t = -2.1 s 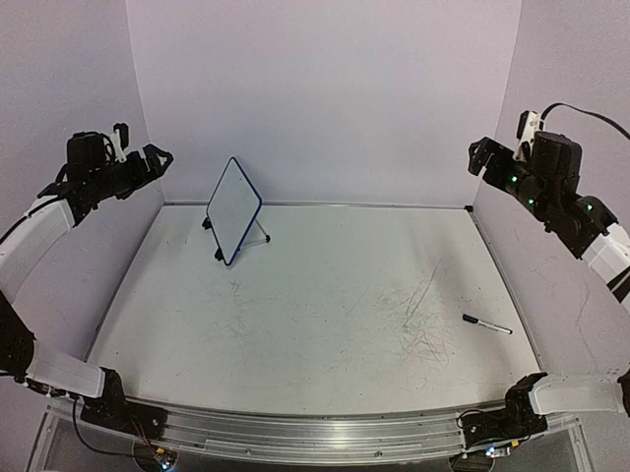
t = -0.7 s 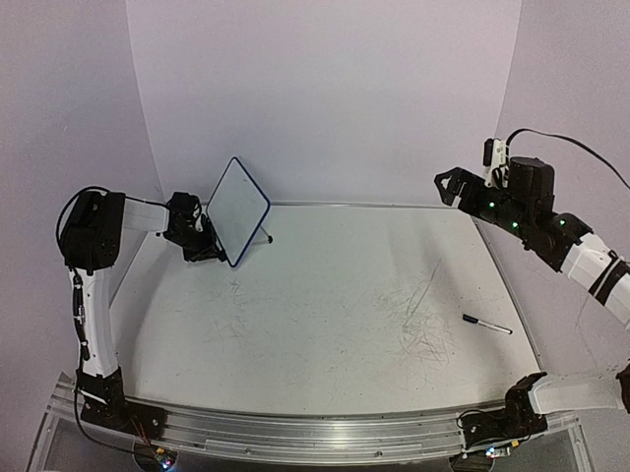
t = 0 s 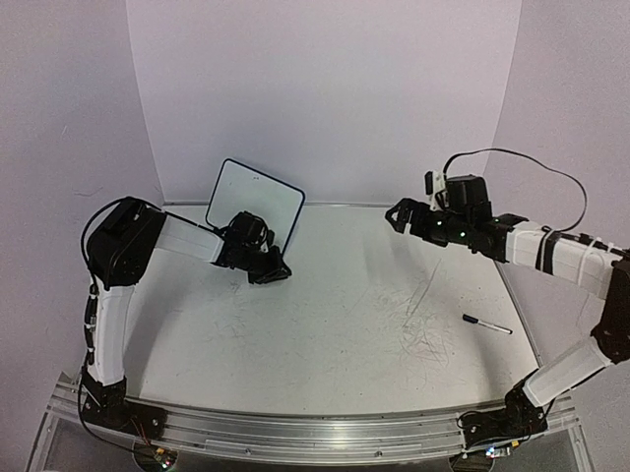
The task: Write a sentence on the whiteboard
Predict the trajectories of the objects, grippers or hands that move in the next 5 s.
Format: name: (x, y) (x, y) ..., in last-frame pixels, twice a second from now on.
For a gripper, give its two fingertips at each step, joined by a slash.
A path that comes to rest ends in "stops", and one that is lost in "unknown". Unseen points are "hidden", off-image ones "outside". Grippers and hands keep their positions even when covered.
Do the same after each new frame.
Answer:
blue-framed whiteboard: (255, 210) (254, 211) (254, 211) (254, 211) (255, 211) (257, 211) (263, 211) (269, 220) (273, 227) stops
left gripper: (290, 274)/(286, 268) (257, 269)/(254, 263) (222, 239)/(222, 233) (222, 238)/(222, 232) (224, 241)/(223, 236) (222, 239)/(221, 234) (229, 252)/(231, 244) (250, 276)/(251, 268) (255, 281)/(254, 274) (244, 261)/(242, 254) (231, 245)/(229, 239)
right gripper: (385, 216)/(388, 211) (360, 228)/(363, 223) (357, 227)/(359, 222) (362, 222)/(364, 217) (364, 223)/(366, 218) (366, 224)/(368, 219) (355, 238)/(357, 233) (337, 260)/(339, 254) (308, 271)/(309, 264) (302, 272)/(302, 264) (299, 272)/(299, 265)

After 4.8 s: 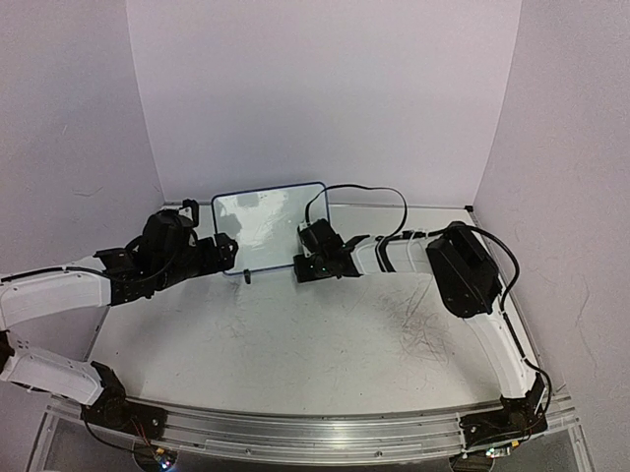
blue-framed whiteboard: (272, 227) (270, 229) (288, 242) (331, 261) (351, 277) stops
left gripper: (237, 249)/(235, 243) (219, 238)/(217, 232) (219, 239)/(216, 233) (226, 242)/(223, 236) (244, 245)/(241, 240) (249, 247)/(247, 241) (252, 243)/(249, 238) (257, 243)/(254, 238) (260, 240)/(257, 234) (257, 231)/(255, 225) (255, 222)/(253, 216)
right gripper: (298, 272)/(298, 265) (299, 272)/(299, 265) (325, 288)/(324, 279) (370, 312)/(369, 304) (385, 329)/(384, 321) (384, 311)/(385, 302) (437, 281)/(439, 272) (430, 274)/(432, 267) (428, 280)/(430, 274) (451, 299)/(454, 293) (474, 318)/(478, 311)

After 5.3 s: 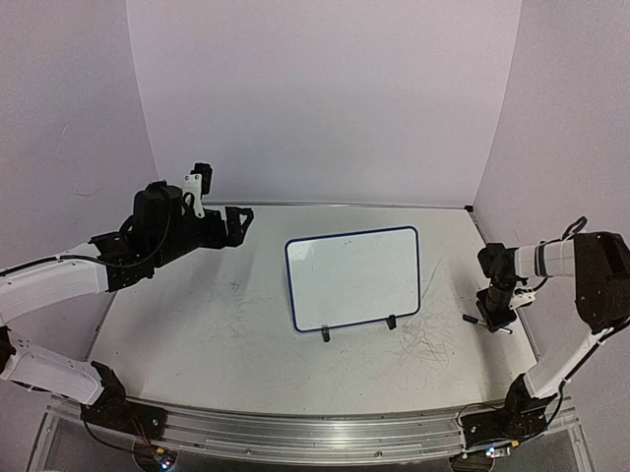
white marker pen: (488, 324) (489, 325) (466, 284) (443, 243) (420, 202) (390, 199) (359, 196) (353, 229) (347, 237) (342, 243) (339, 248)
dark marker cap: (471, 319) (471, 328) (450, 296) (429, 264) (408, 232) (376, 228) (343, 224) (329, 247) (323, 253) (318, 257) (315, 263)
left gripper: (253, 215)/(251, 210) (254, 215)/(252, 209) (304, 227)/(302, 221) (353, 239)/(352, 232) (403, 251)/(402, 244) (381, 241)/(379, 235) (359, 232)/(357, 226) (337, 260)/(336, 255) (331, 266)/(330, 260) (326, 270)/(324, 264) (322, 277)/(320, 271)
right gripper: (489, 330)/(494, 324) (489, 328)/(492, 324) (466, 286)/(469, 281) (442, 243)/(445, 238) (418, 201)/(421, 196) (398, 197)/(401, 191) (378, 193)/(381, 187) (356, 202)/(358, 196) (344, 223)/(345, 218) (334, 244)/(334, 239) (327, 250)/(327, 245)

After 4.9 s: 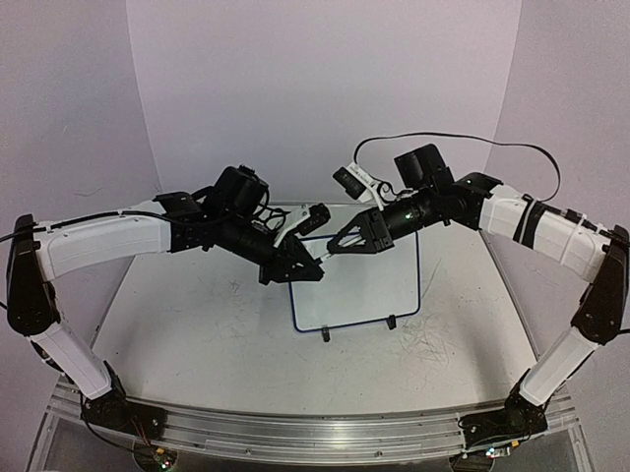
white marker pen: (340, 248) (336, 252) (335, 256) (334, 261) (350, 258) (391, 232) (401, 218) (392, 226) (356, 259) (340, 275) (335, 280)
dark marker cap: (315, 263) (312, 267) (311, 270) (309, 274) (292, 279) (261, 279) hidden hidden (233, 333) stops
left gripper: (323, 276)/(321, 270) (320, 279)/(318, 274) (319, 282)/(317, 276) (318, 286)/(316, 281) (299, 291)/(297, 284) (253, 304)/(251, 295) (228, 334)/(228, 325) (237, 335)/(237, 326) (272, 274)/(270, 267) (319, 298)/(319, 289) (325, 305)/(326, 294)
right gripper: (328, 250)/(328, 245) (324, 253)/(324, 248) (324, 257)/(324, 251) (323, 263)/(323, 257) (341, 259)/(341, 253) (388, 231)/(389, 225) (397, 216)/(399, 211) (388, 224)/(390, 220) (354, 258)/(356, 252) (333, 275)/(333, 268) (327, 280)/(327, 272)

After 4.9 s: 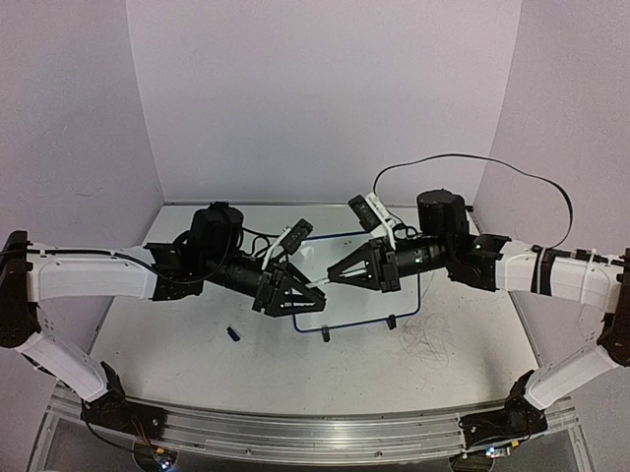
white marker pen: (336, 278) (332, 283) (327, 283) (330, 280) (340, 256) (381, 219) (382, 225) (377, 234) (351, 247) (328, 255) (319, 255)
left gripper: (324, 308)/(325, 295) (326, 301)/(327, 293) (325, 300)/(326, 292) (323, 300)/(325, 292) (308, 289)/(308, 281) (285, 258)/(283, 252) (269, 259)/(267, 252) (276, 266)/(274, 261) (284, 274)/(283, 269) (290, 272)/(289, 266) (294, 272)/(293, 266)
right gripper: (328, 278)/(328, 270) (326, 286)/(326, 278) (330, 295)/(329, 287) (324, 286)/(323, 278) (336, 259)/(337, 253) (378, 221)/(381, 215) (377, 227)/(380, 222) (373, 235)/(375, 229) (347, 249)/(349, 243) (323, 257)/(325, 251) (315, 256)/(317, 250)

